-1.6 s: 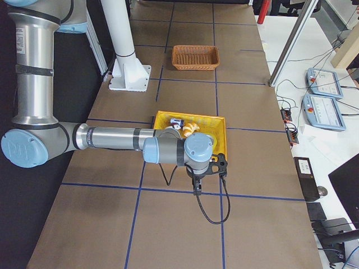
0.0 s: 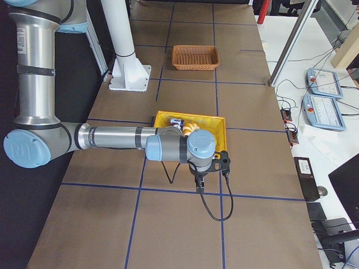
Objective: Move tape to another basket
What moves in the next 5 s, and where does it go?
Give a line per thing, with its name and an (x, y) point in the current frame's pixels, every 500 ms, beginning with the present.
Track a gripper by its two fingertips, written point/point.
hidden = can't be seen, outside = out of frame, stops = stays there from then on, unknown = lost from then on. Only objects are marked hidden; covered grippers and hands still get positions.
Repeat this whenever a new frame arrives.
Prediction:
yellow tape roll: (206, 144) (206, 144) (206, 144) (206, 144) (206, 144) (206, 144) (207, 144) (207, 144) (208, 142) (210, 136) (212, 131)
robot's right gripper: (198, 167)/(199, 187) (207, 154)/(207, 174) (210, 141)/(210, 159) (207, 134)/(207, 149) (207, 135)/(207, 149) (208, 139)/(208, 153) (207, 142)/(207, 155) (205, 142)/(205, 156) (205, 144)/(204, 157) (204, 151)/(204, 154) (208, 145)/(208, 148)

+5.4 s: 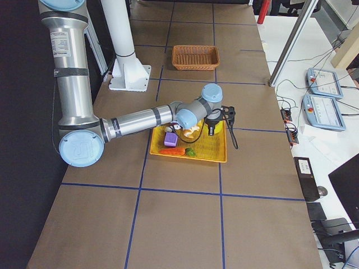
yellow tape roll: (213, 126) (206, 103) (199, 81) (192, 58) (180, 47) (168, 39) (167, 36) (165, 33) stops
robot's left gripper: outside outside/(205, 0) (203, 10)/(204, 12) (199, 23)/(202, 21) (190, 29)/(194, 22) (182, 29)/(187, 19) (174, 30)/(179, 18) (169, 31)/(175, 19) (166, 32)/(172, 20) (165, 32)/(171, 21) (166, 30)/(169, 26)
robot's right gripper: (211, 131)/(211, 134) (208, 103)/(207, 106) (201, 81)/(201, 84) (190, 66)/(189, 69) (180, 53)/(179, 56) (167, 44)/(166, 47) (164, 37)/(163, 40) stops

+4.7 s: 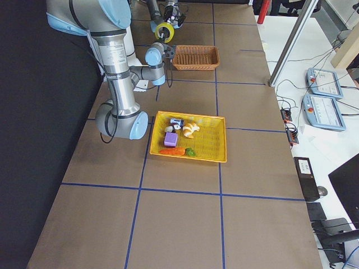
yellow tape roll: (164, 32) (165, 32) (165, 31) (171, 33) (177, 34) (183, 39) (189, 45) (194, 50) (194, 54) (194, 57) (194, 58)
robot's left gripper: (165, 32)/(171, 22) (167, 28)/(167, 27) (167, 27)/(167, 27) (168, 28)/(168, 28) (179, 34)/(179, 34) (186, 42)/(186, 42) (192, 48)/(192, 48) (195, 55)/(195, 55) (193, 59)/(193, 59) (193, 56)/(194, 60) (199, 40)/(199, 45)
robot's right gripper: (164, 39)/(163, 41) (165, 35)/(163, 45) (165, 34)/(162, 47) (171, 35)/(168, 49) (191, 49)/(188, 63) (204, 71)/(201, 84) (212, 89)/(210, 100) (215, 98)/(217, 109) (215, 105)/(218, 117) (215, 106)/(218, 118) (211, 117)/(216, 130)

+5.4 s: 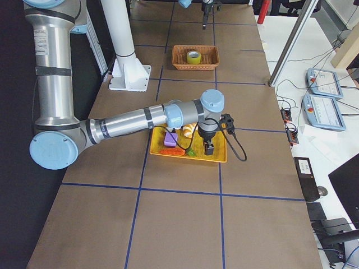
robot's left gripper: (205, 25)/(203, 30) (206, 7)/(204, 12) (202, 2)/(202, 6) outside/(202, 2) stops
robot's right gripper: (202, 137)/(207, 154) (197, 165)/(201, 185) (196, 174)/(199, 195) (194, 179)/(197, 199) (194, 179)/(197, 199) (193, 180)/(196, 200) (193, 181)/(195, 202) (196, 179)/(198, 200) stops

